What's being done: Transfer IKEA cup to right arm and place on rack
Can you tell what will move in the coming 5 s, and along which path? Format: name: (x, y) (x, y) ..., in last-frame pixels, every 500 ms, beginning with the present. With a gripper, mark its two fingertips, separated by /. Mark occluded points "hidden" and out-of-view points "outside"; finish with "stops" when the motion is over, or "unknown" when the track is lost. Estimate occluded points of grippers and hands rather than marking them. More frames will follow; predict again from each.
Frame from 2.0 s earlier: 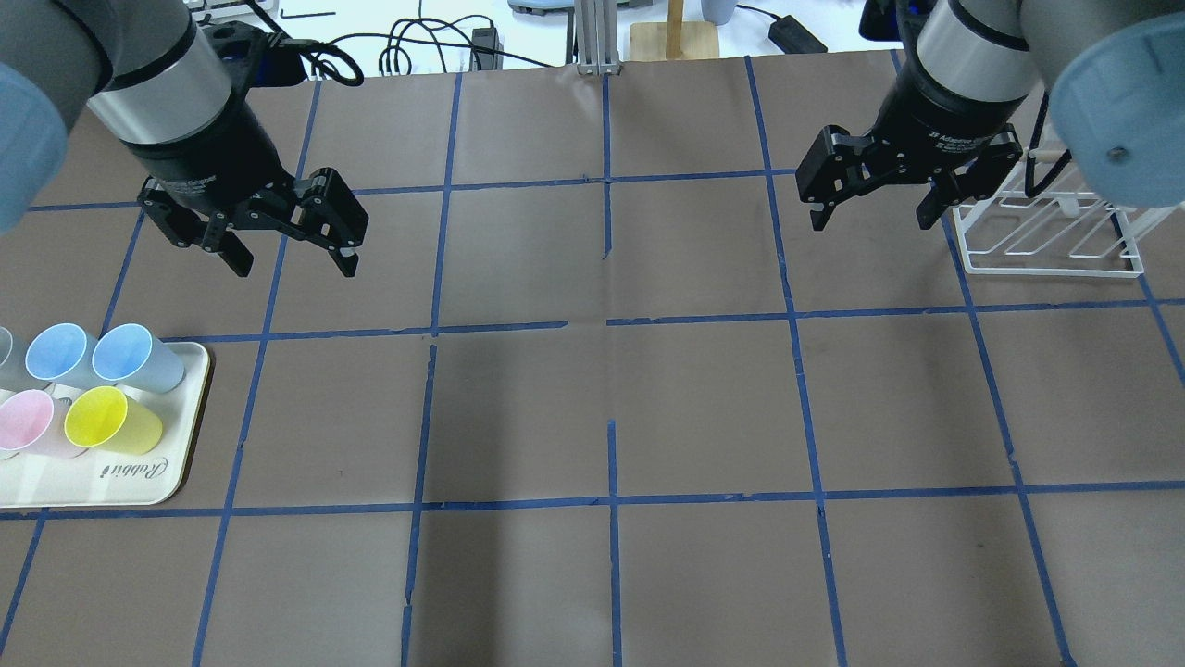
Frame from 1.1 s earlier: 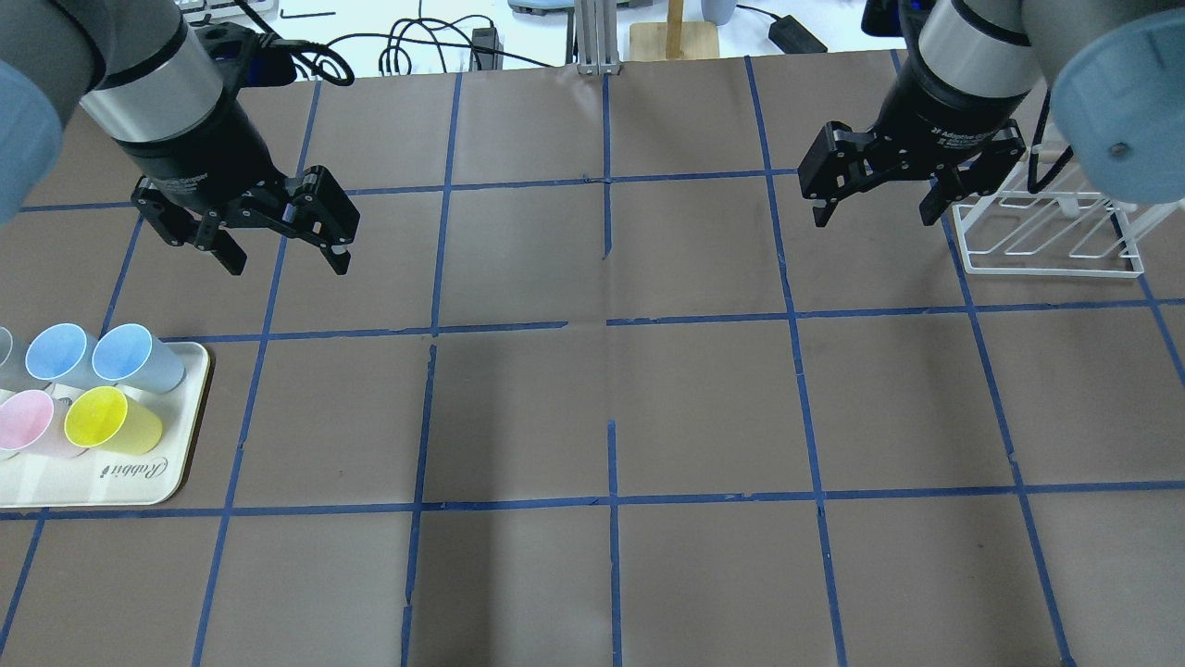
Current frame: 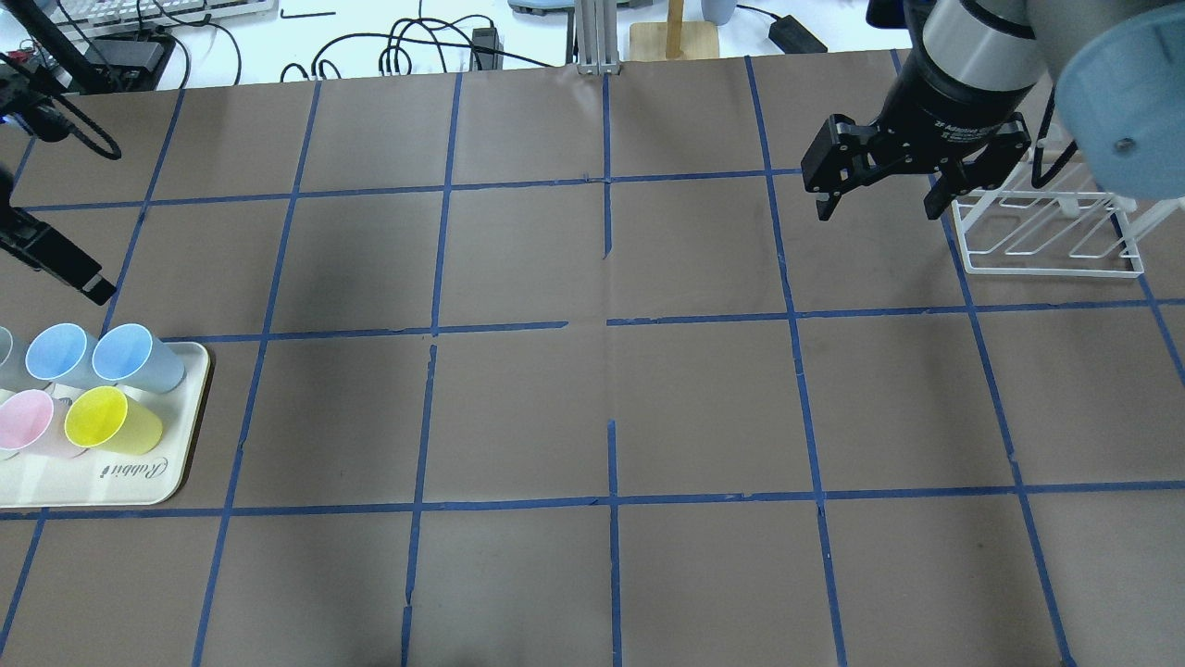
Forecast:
light blue plastic cup: (139, 358) (139, 358) (139, 358) (139, 358) (139, 358) (139, 358) (139, 358) (137, 353) (134, 347) (191, 301) (285, 231)
robot's left gripper: (49, 264)/(106, 296) (37, 273)/(70, 320) (67, 272)/(90, 321) (99, 285)/(117, 329) (110, 297)/(125, 338) (118, 308)/(131, 348) (110, 327)/(123, 362) (127, 349)/(130, 357) (129, 344)/(129, 346) (150, 290)/(151, 291) (232, 243)/(234, 244)

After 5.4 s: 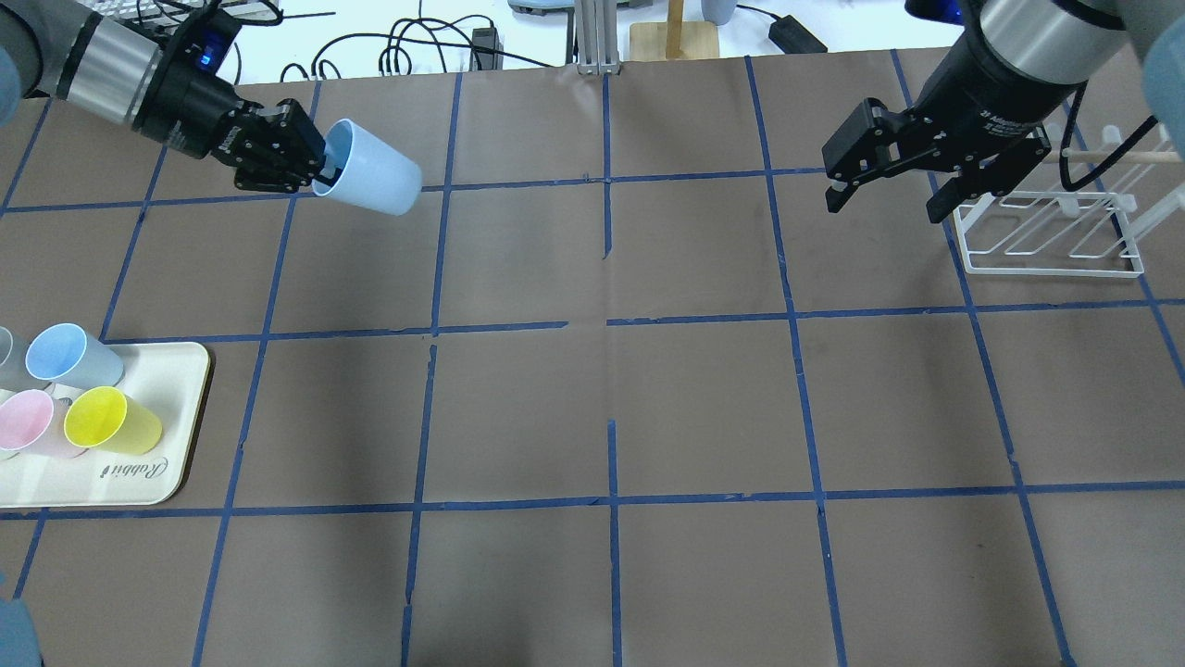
light blue plastic cup: (368, 169) (485, 128) (594, 102) (629, 88) (633, 63) (665, 71) (674, 65) stops
robot's left gripper: (352, 192)/(353, 191) (481, 162)/(482, 160) (608, 144)/(607, 141) (635, 129)/(635, 126) (637, 104)/(636, 101) (678, 121)/(678, 118) (683, 113)/(682, 109) (681, 104)/(680, 101) stops
robot's right gripper: (835, 205)/(927, 215) (798, 154)/(868, 195) (737, 52)/(781, 134) (716, 12)/(736, 116) (732, 23)/(741, 126) outside/(737, 92) outside/(736, 91) outside/(731, 96) outside/(726, 101) outside/(702, 109) (686, 12)/(690, 93)

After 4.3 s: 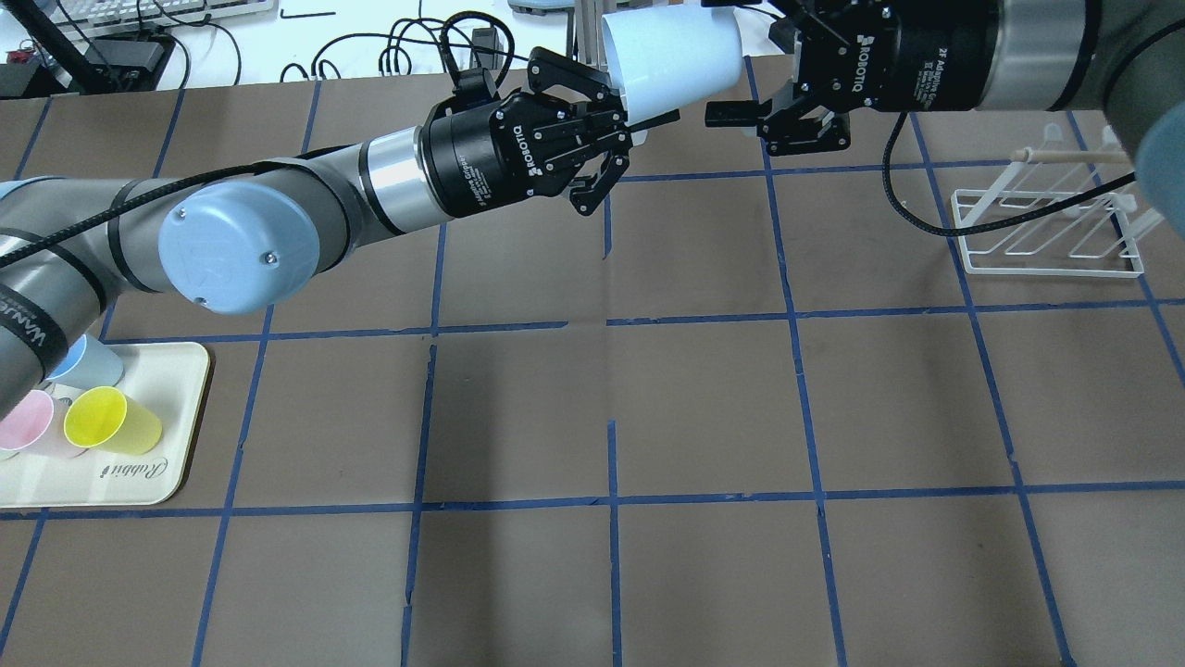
light blue plastic cup: (672, 59) (672, 59) (673, 51) (689, 52) (720, 64) (822, 125) (944, 186) (1053, 180) (1081, 179) (1069, 196) (1058, 213)
robot's left gripper: (681, 105)/(680, 101) (680, 104)/(680, 101) (682, 110)/(678, 92) (661, 149)/(632, 34) (562, 187)/(551, 81) (387, 259)/(436, 183) (213, 285)/(304, 246) (217, 298)/(316, 282) (258, 315)/(353, 312) stops
robot's right gripper: outside/(707, 107) (691, 3)/(696, 102) (688, 6)/(691, 85) outside/(702, 76) (730, 7)/(740, 79) (796, 124)/(836, 158) (930, 171)/(990, 177) (1046, 164)/(1110, 165) (1069, 166)/(1132, 167) (1064, 185)/(1124, 188) (1051, 190)/(1107, 192)

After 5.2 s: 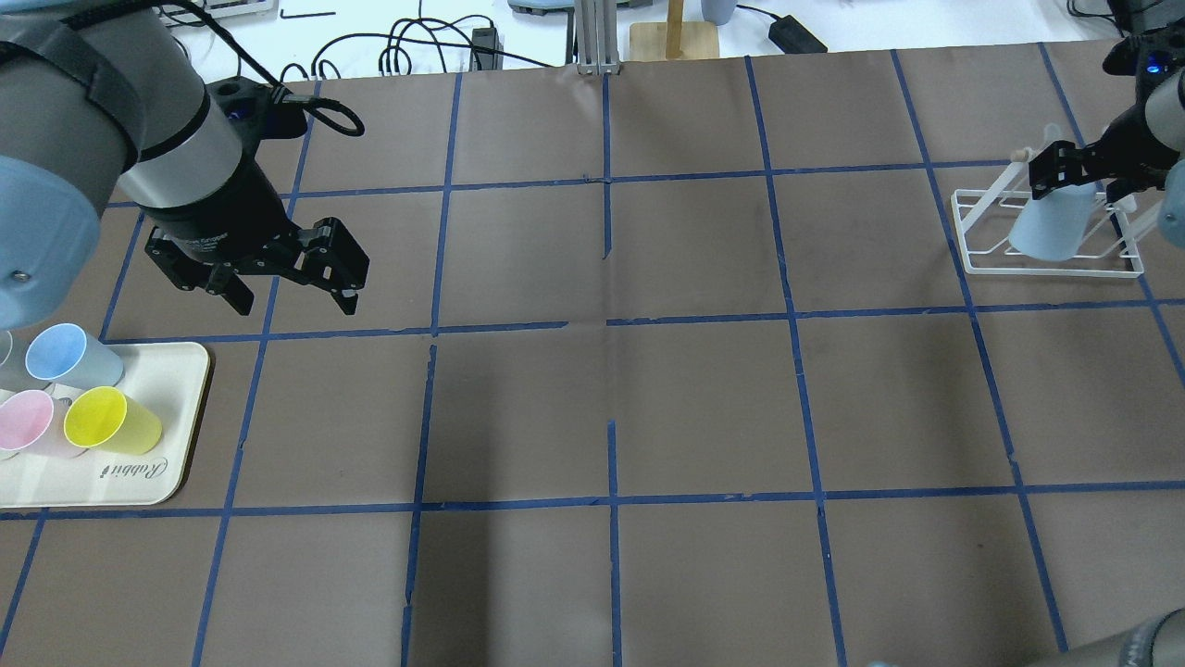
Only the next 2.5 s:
robot's right gripper: (1046, 190)/(1109, 193) (1049, 187)/(1133, 191) (1059, 194)/(1156, 198) (998, 168)/(1104, 165) (890, 184)/(995, 179) (824, 202)/(926, 198)

